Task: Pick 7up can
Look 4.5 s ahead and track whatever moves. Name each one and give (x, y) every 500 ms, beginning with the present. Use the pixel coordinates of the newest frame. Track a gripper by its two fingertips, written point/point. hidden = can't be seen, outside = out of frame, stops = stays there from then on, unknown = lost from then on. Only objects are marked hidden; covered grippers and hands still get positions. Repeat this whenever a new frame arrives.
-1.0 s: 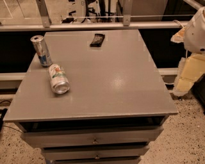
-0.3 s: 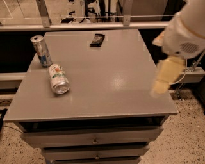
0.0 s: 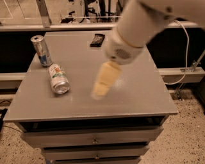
white 7up can: (59, 79) (59, 79) (59, 79) (59, 79) (59, 79) (58, 78) (55, 76) (54, 68) (53, 55) (55, 38)
robot gripper: (97, 97)/(105, 46) (47, 92)/(61, 45) (38, 87)/(56, 46) (40, 85)/(60, 50) (41, 89)/(63, 58) (44, 90)/(63, 65) (51, 85)/(59, 73) (51, 76)/(58, 65) (51, 64)/(58, 52) (53, 48)/(60, 35)

